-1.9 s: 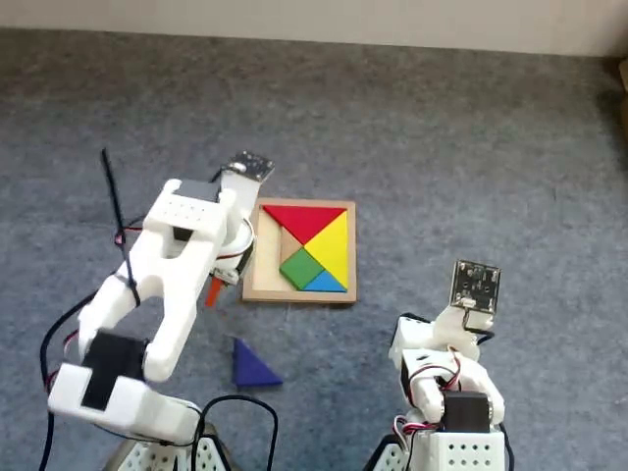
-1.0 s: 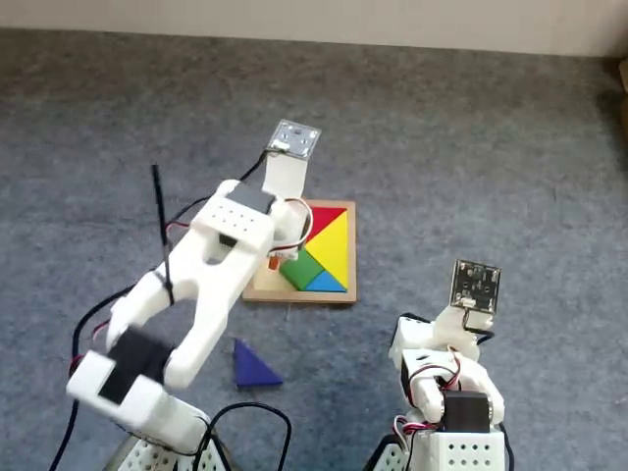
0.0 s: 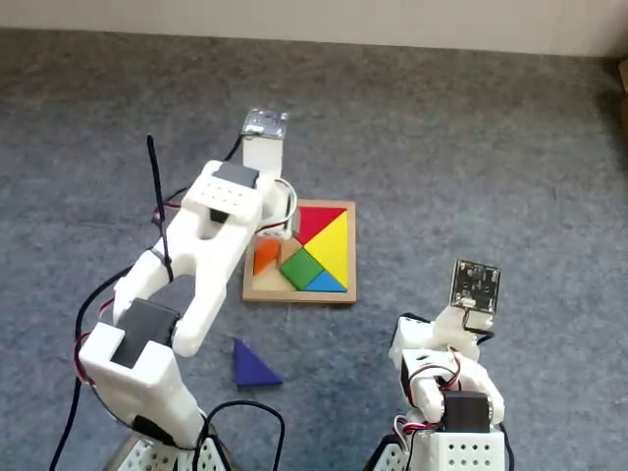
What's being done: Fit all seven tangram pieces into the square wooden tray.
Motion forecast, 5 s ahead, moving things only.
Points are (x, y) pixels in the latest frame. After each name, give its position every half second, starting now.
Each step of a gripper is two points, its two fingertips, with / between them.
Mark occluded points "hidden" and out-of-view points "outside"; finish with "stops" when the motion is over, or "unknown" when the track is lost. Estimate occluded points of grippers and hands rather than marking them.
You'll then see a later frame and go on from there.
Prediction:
left gripper: (261, 235)/(281, 236) (263, 239)/(286, 241) (270, 235)/(293, 241) (265, 233)/(291, 239) (248, 232)/(280, 238) (233, 236)/(266, 243) (219, 268)/(251, 274) (211, 302)/(241, 308) (223, 344)/(254, 350) (238, 367)/(279, 370) (236, 382)/(305, 386)

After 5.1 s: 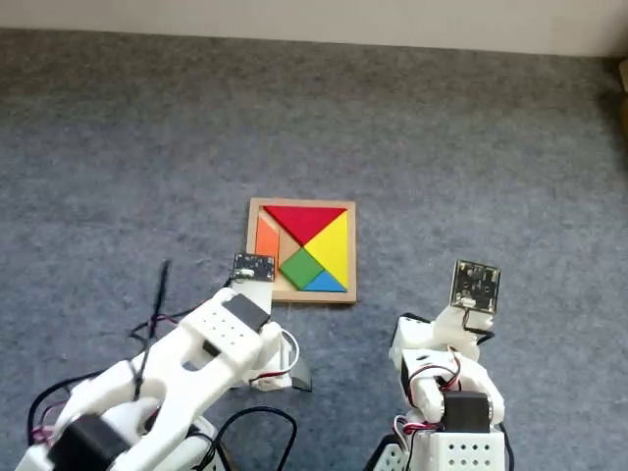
purple triangle tangram piece: hidden (253, 364) (253, 358) (248, 355) (246, 354) (246, 354) (247, 354) (252, 342) (260, 312) (271, 285) (281, 271)
left gripper: (235, 385)/(310, 390) (239, 386)/(316, 384) (239, 358)/(278, 354) (237, 342)/(263, 338) (235, 335)/(258, 330) (221, 356)/(270, 349) (222, 362)/(277, 351) (231, 349)/(279, 337) (246, 316)/(278, 305) (258, 289)/(286, 277) (269, 276)/(301, 262)

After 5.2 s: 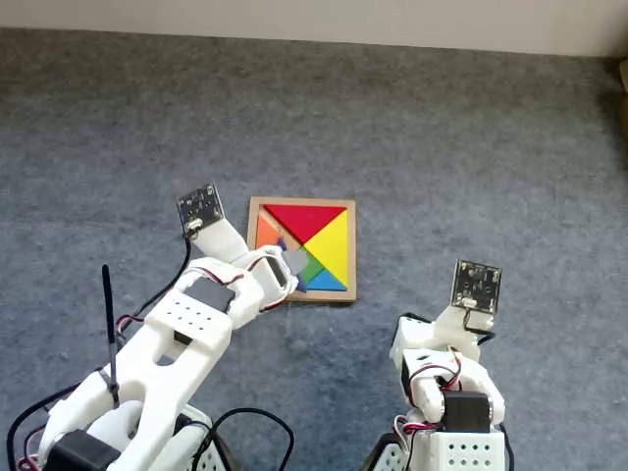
orange parallelogram tangram piece: (267, 245) (267, 245) (267, 245) (267, 245) (267, 245) hidden hidden hidden hidden (269, 233) (269, 233)
purple triangle tangram piece: (285, 268) (290, 268) (290, 268) (290, 268) (290, 268) (290, 268) (284, 273) (276, 276) (273, 275) (272, 275) hidden
left gripper: (273, 274)/(307, 258) (271, 272)/(329, 241) (263, 260)/(315, 227) (264, 249)/(317, 204) (265, 235)/(320, 187) (282, 239)/(344, 197) (288, 253)/(352, 213) (287, 255)/(354, 219) (277, 258)/(341, 223) (268, 260)/(327, 225) (273, 268)/(333, 236)

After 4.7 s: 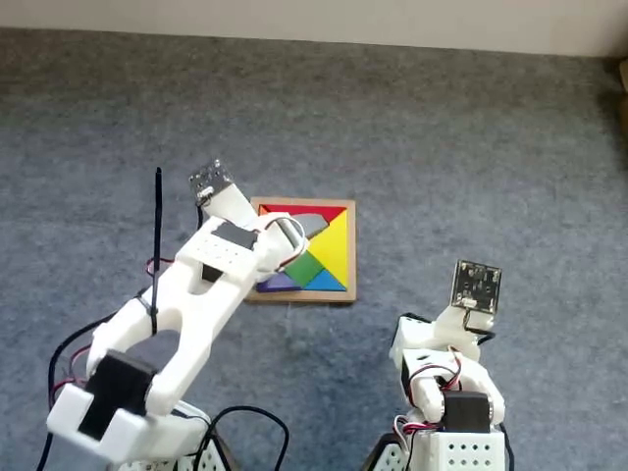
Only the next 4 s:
left gripper: (269, 259)/(327, 223) (275, 274)/(337, 244) (272, 276)/(335, 249) (262, 270)/(325, 242) (240, 270)/(253, 261) (191, 282)/(203, 274) (186, 299)/(198, 294) (180, 316)/(192, 314) (175, 334)/(186, 334)

